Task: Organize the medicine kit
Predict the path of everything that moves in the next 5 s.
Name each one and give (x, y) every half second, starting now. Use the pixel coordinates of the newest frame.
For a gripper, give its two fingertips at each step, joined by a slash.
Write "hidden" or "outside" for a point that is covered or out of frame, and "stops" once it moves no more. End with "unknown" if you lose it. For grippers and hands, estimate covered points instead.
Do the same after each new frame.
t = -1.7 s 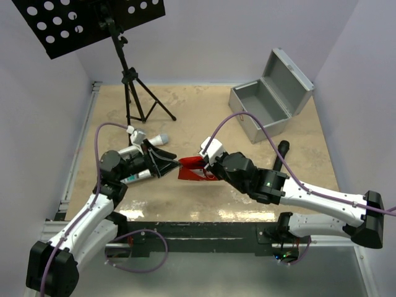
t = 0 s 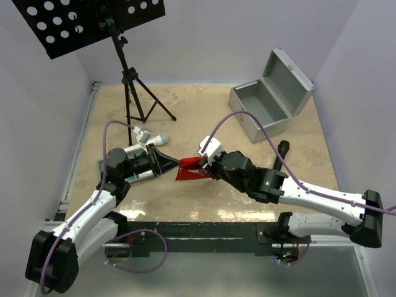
robot's left gripper: (181, 162)/(181, 162) (178, 151)/(178, 151) (175, 139)/(175, 139) (176, 155)/(176, 155) (175, 165)/(175, 165) (171, 171)/(171, 171) (171, 169)/(171, 169) (171, 168)/(171, 168) (171, 165)/(171, 165) stops
robot's right gripper: (203, 161)/(208, 155) (196, 160)/(205, 151) (188, 159)/(197, 154) (210, 142)/(211, 142) (208, 155)/(210, 155) (202, 156)/(203, 156) (194, 157)/(196, 155) (175, 177)/(182, 171) (174, 178)/(184, 172) (172, 174)/(183, 169) (173, 173)/(181, 169)

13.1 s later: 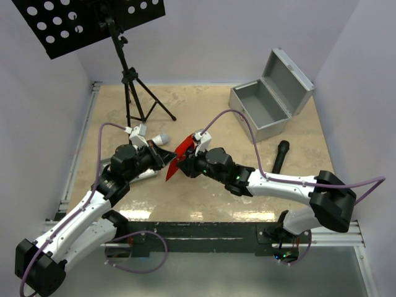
red first aid pouch: (181, 157) (185, 159) (188, 161) (189, 163) (189, 162) (188, 161) (187, 160) (187, 158) (186, 156) (185, 155) (184, 153)
robot's left gripper: (176, 154)/(176, 154) (176, 153)/(176, 153) (175, 159)/(175, 159) (176, 160)/(176, 160) (175, 162)/(175, 162) (177, 152)/(177, 152) (173, 153)/(173, 153) (172, 171)/(172, 171) (174, 170)/(174, 170) (180, 146)/(180, 146) (179, 146)/(179, 146)
robot's right gripper: (177, 163)/(179, 162) (179, 164)/(179, 164) (184, 164)/(184, 164) (186, 163)/(186, 163) (193, 158)/(193, 158) (184, 163)/(191, 159) (181, 162)/(192, 158) (184, 163)/(193, 160) (175, 181)/(183, 177) (179, 166)/(187, 163) (185, 158)/(193, 156)

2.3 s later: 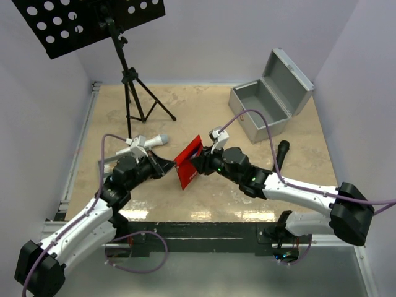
red first aid pouch: (189, 162) (188, 160) (187, 159) (186, 157) (185, 156) (184, 154) (184, 152) (183, 151) (182, 149) (185, 147) (188, 145)
robot's left gripper: (175, 162)/(175, 162) (176, 151)/(176, 151) (173, 156)/(173, 156) (173, 172)/(173, 172) (175, 166)/(175, 166) (178, 140)/(178, 140) (179, 146)/(179, 146) (179, 145)/(179, 145) (181, 145)/(181, 145) (182, 140)/(182, 140) (184, 138)/(184, 138)
robot's right gripper: (190, 160)/(195, 158) (181, 163)/(189, 159) (179, 165)/(190, 161) (177, 173)/(185, 169) (176, 179)/(183, 176) (183, 162)/(191, 159) (190, 159)/(197, 157) (185, 161)/(189, 157) (185, 152)/(191, 148) (187, 162)/(190, 158) (190, 164)/(192, 163)

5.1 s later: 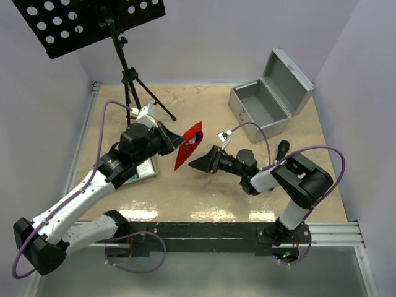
red first aid pouch: (189, 145) (188, 145) (186, 145) (190, 142) (193, 139) stops
robot's left gripper: (185, 138)/(185, 138) (184, 140)/(184, 140) (184, 140)/(184, 140) (185, 138)/(185, 138) (187, 132)/(187, 132) stops
robot's right gripper: (189, 163)/(191, 163) (187, 156)/(189, 155) (186, 152)/(187, 151) (191, 153)/(192, 146) (191, 150)/(191, 140) (193, 150)/(192, 140) (191, 150)/(191, 141) (190, 150)/(189, 144) (189, 150)/(189, 145) (191, 147)/(190, 143) (190, 146)/(189, 143)

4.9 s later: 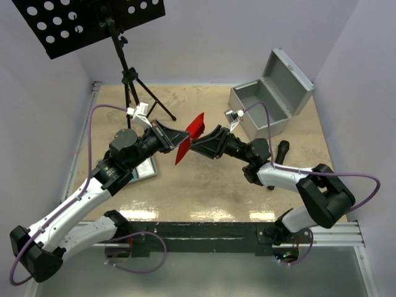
red first aid pouch: (190, 138) (191, 139) (191, 140) (194, 142) (201, 154) (199, 166) (198, 170) (195, 167) (194, 161) (193, 158) (192, 158)
robot's left gripper: (189, 133)/(189, 133) (189, 133)/(189, 133) (189, 134)/(189, 134) (189, 135)/(189, 135) (189, 143)/(189, 143) (189, 161)/(189, 161) (188, 164)/(188, 164) (182, 167)/(182, 167) (183, 159)/(183, 159) (179, 156)/(179, 156) (179, 154)/(179, 154)
robot's right gripper: (190, 146)/(189, 143) (190, 146)/(190, 143) (190, 145)/(190, 144) (190, 145)/(190, 145) (194, 152)/(194, 152) (198, 166)/(198, 166) (198, 167)/(198, 167) (200, 161)/(200, 161) (189, 159)/(195, 153) (187, 166)/(195, 161) (184, 162)/(193, 158)

